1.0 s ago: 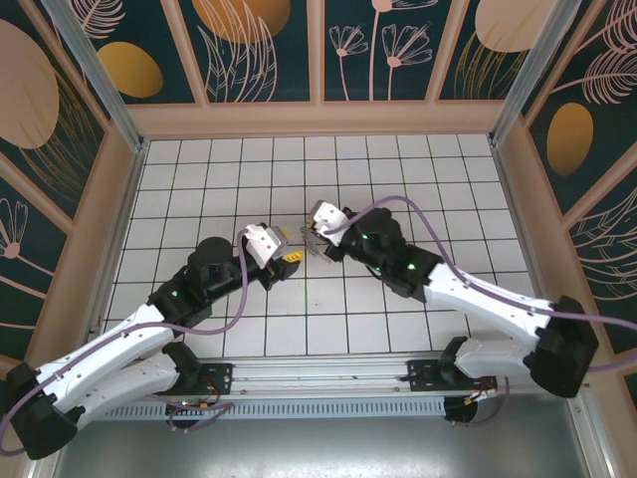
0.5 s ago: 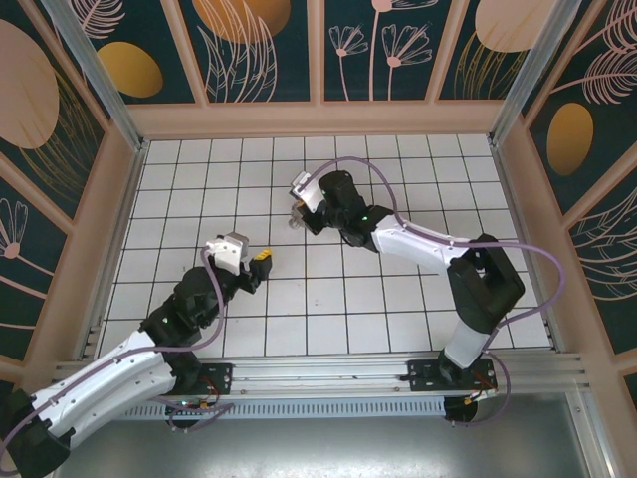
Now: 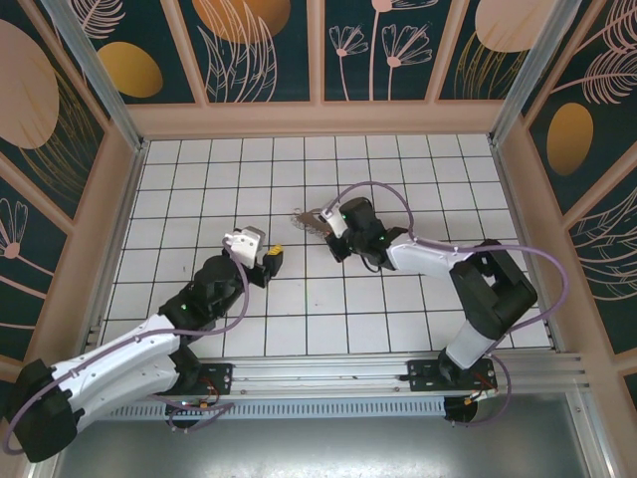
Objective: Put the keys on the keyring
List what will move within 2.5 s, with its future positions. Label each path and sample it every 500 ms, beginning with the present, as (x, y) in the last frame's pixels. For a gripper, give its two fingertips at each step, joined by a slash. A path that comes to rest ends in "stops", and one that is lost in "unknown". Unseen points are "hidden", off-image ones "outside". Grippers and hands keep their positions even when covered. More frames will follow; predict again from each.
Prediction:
metal keyring holder with red tag: (317, 224) (328, 236) stops
robot's left gripper: (257, 236)/(278, 245) (282, 233)/(300, 244) (288, 229)/(308, 243) (247, 194)/(283, 199) (172, 204)/(208, 194) (172, 217)/(207, 209)
robot's right gripper: (330, 236)/(330, 236) (346, 254)/(347, 254) (348, 254)/(362, 250) (379, 199)/(415, 195) (413, 209)/(449, 209) (419, 216)/(455, 215)

